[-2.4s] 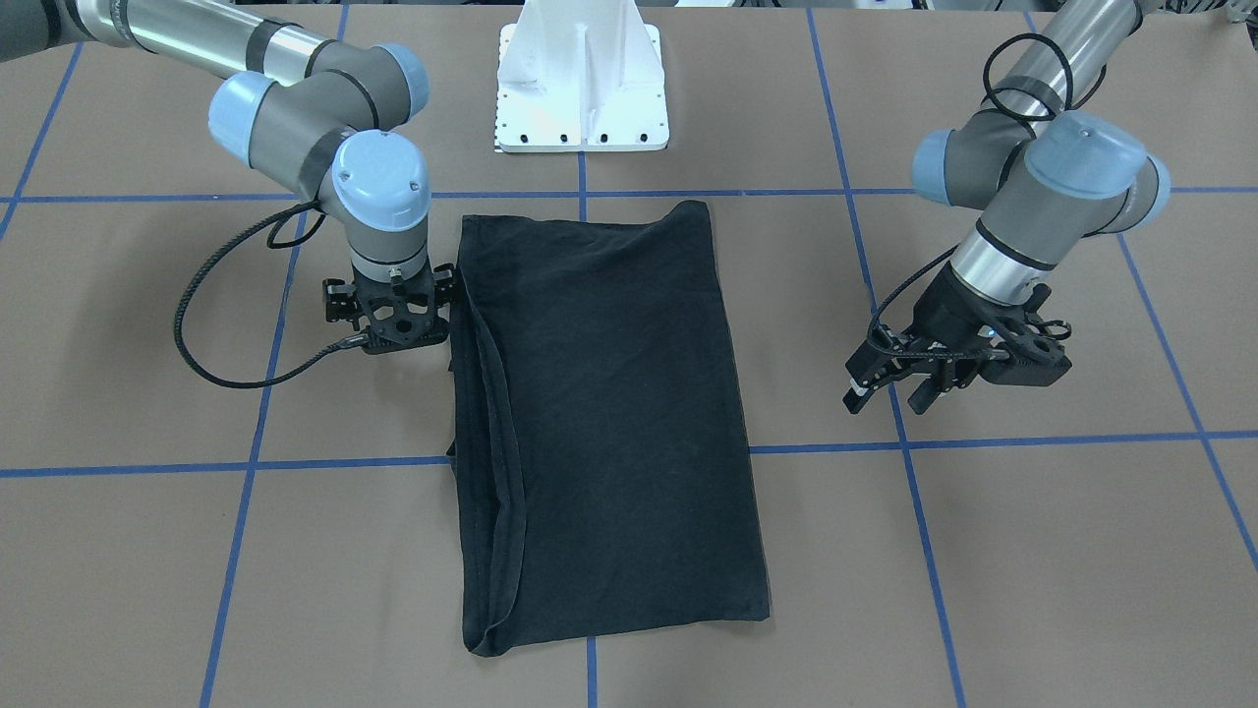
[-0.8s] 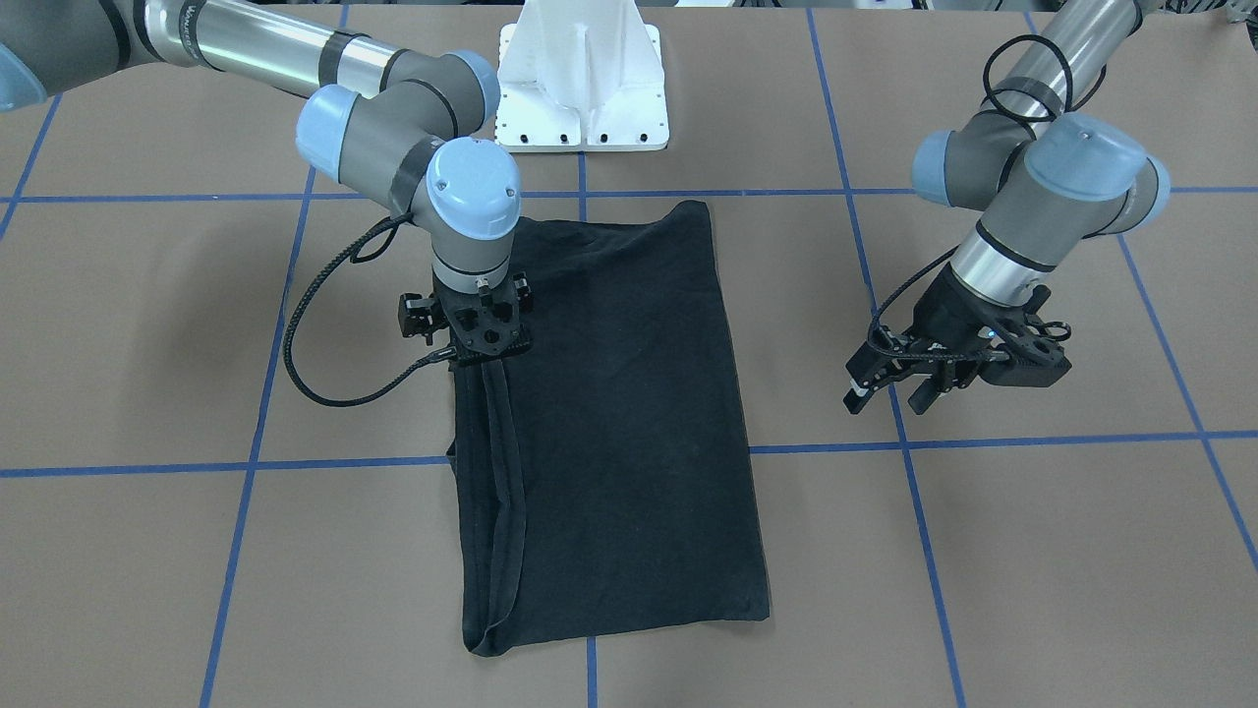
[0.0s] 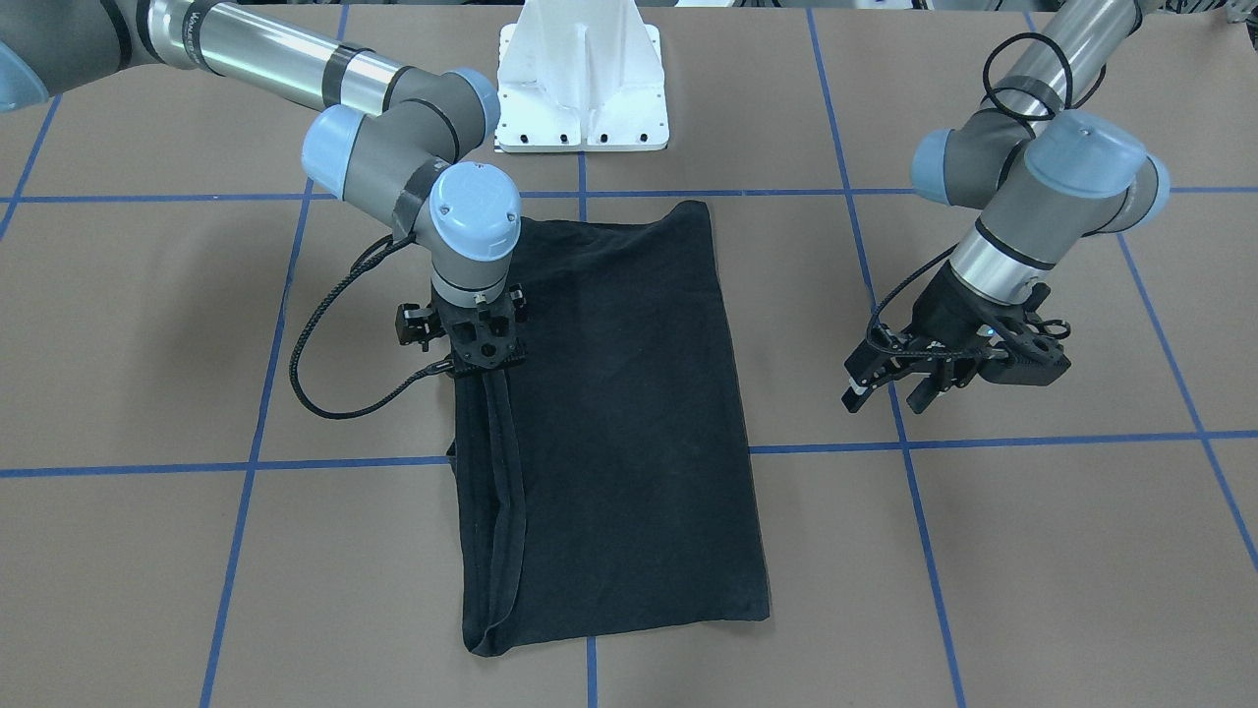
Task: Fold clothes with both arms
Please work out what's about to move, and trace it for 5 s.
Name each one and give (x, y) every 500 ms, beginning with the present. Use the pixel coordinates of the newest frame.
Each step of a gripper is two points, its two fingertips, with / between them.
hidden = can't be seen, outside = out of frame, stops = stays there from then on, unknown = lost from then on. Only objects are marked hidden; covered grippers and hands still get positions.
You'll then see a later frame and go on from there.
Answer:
robot's right gripper: (494, 330)/(428, 344) (475, 344)/(407, 358) (423, 355)/(352, 370) (438, 347)/(365, 364) (495, 353)/(425, 373) (514, 376)/(446, 396) (506, 381)/(439, 401) (483, 394)/(414, 412) (433, 406)/(361, 422) (430, 406)/(354, 423) (471, 406)/(397, 425)

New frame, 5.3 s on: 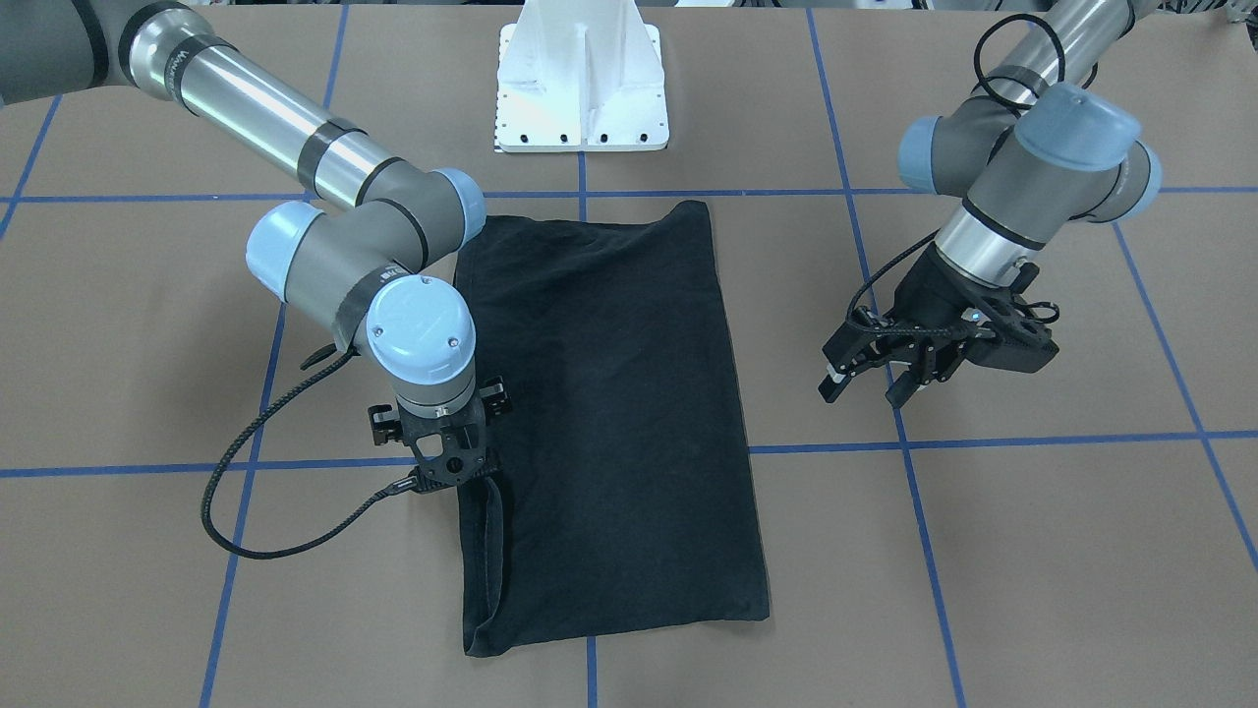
robot's left gripper: (888, 406)/(826, 399) (889, 396)/(826, 386) (890, 394)/(827, 383) (892, 394)/(828, 383) (889, 388)/(825, 376) (882, 373)/(816, 363) (876, 362)/(810, 350) (790, 292)/(732, 284) (728, 238)/(679, 237) (718, 214)/(671, 215) (716, 214)/(670, 217)
robot's right gripper: (482, 416)/(410, 435) (495, 431)/(424, 451) (501, 452)/(431, 474) (507, 471)/(437, 494) (485, 485)/(413, 510) (453, 502)/(379, 529) (458, 491)/(381, 518) (443, 424)/(364, 445) (412, 347)/(336, 360) (420, 335)/(345, 347) (422, 335)/(347, 349)

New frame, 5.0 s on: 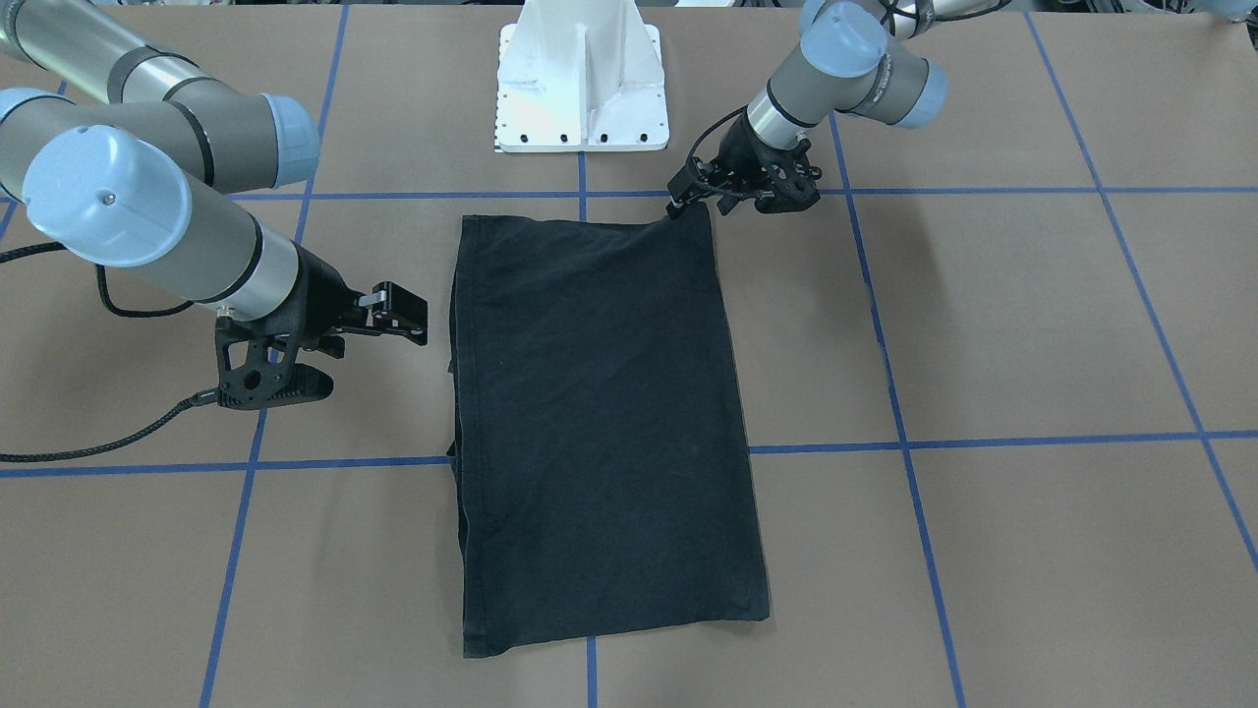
robot's left gripper: (716, 214)/(670, 217) (709, 211)/(665, 213) (704, 210)/(662, 212) (705, 214)/(665, 217) (697, 217)/(672, 219) (683, 215)/(681, 215) (678, 199)/(676, 199) stops
robot's right gripper: (422, 335)/(347, 349) (422, 335)/(347, 349) (422, 335)/(347, 349) (422, 336)/(347, 349) (420, 337)/(345, 350) (413, 332)/(339, 345) (458, 278)/(388, 285) (508, 255)/(441, 254) (515, 246)/(451, 240) (516, 238)/(453, 231) (519, 231)/(457, 225)

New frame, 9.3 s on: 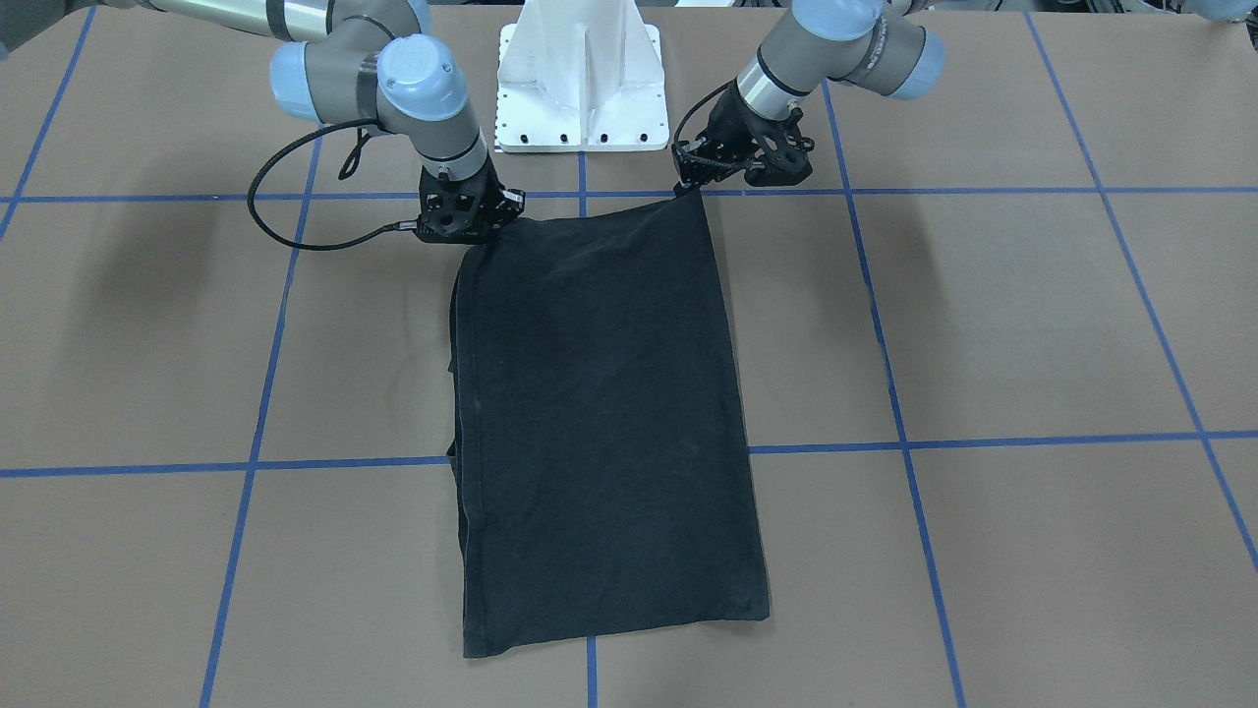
dark folded garment: (601, 427) (601, 423) (599, 408) (593, 369) (589, 334) (586, 316) (586, 339) (586, 359) (589, 374) (591, 389) (592, 399)
robot's left gripper: (679, 199)/(677, 199) (678, 196)/(676, 196) (677, 179)/(675, 179) (679, 158)/(677, 158) (668, 106)/(666, 106) (663, 105)/(661, 105) (677, 171)/(674, 171) (707, 266)/(705, 266) (727, 329)/(725, 330) (731, 362)/(729, 362) (715, 388)/(712, 389)
robot's right gripper: (495, 232)/(486, 232) (500, 229)/(498, 229) (492, 180)/(490, 180) (475, 132)/(474, 132) (464, 124)/(462, 124) (452, 146)/(451, 146) (460, 189)/(458, 189) (450, 268)/(449, 268) (455, 338)/(453, 338) (458, 372)/(456, 371) (465, 397)/(463, 396)

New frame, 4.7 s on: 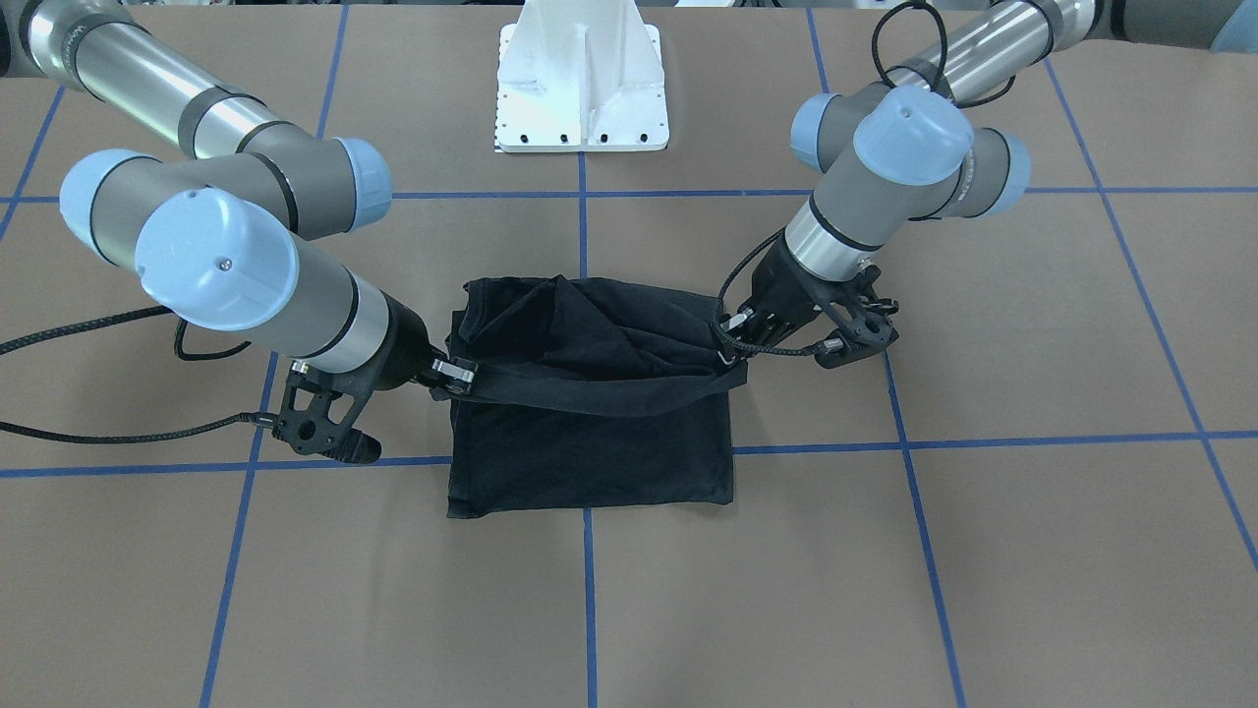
robot's left gripper: (722, 373)/(719, 374) (715, 400)/(712, 401) (739, 434)/(737, 435) (735, 439)/(733, 440) (717, 442)/(714, 443) (759, 452)/(721, 470) (796, 459)/(742, 488) (816, 465)/(761, 493) stops
robot's right gripper: (462, 383)/(459, 382) (467, 402)/(464, 402) (457, 431)/(455, 430) (447, 442)/(445, 441) (451, 443)/(449, 443) (457, 461)/(418, 447) (512, 443)/(441, 426) (573, 411)/(499, 419) (584, 394)/(519, 418) (582, 391)/(529, 414) (583, 385)/(544, 403)

